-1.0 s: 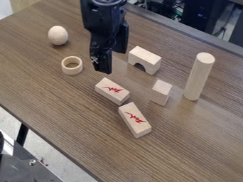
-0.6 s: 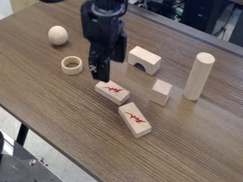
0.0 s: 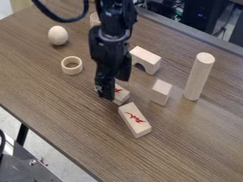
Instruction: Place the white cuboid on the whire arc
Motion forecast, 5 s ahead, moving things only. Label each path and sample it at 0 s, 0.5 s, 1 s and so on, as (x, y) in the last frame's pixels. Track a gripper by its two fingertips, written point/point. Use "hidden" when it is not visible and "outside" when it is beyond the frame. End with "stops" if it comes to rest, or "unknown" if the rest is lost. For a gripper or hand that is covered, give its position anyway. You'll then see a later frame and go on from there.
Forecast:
white wooden cuboid with red lettering: (112, 91) (113, 91) (116, 89) (132, 72) (156, 65) (163, 63) (161, 54) (160, 49) (157, 46) (152, 47) (151, 48)
black robot gripper: (108, 99)/(123, 79) (113, 106)/(127, 88) (118, 103)/(131, 87) (136, 85)/(148, 71) (160, 82)/(173, 68) (165, 78)/(177, 65) (166, 68)/(177, 55) (165, 61)/(175, 48) (162, 57)/(172, 45) (157, 58)/(167, 46) (156, 59)/(165, 46)

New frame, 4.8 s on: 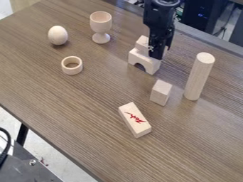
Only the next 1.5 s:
white wooden cuboid with red lettering: (151, 48) (150, 48) (148, 49) (146, 50)
black robot gripper: (156, 59)/(166, 46) (155, 59)/(164, 47) (152, 59)/(162, 47) (151, 60)/(161, 48)

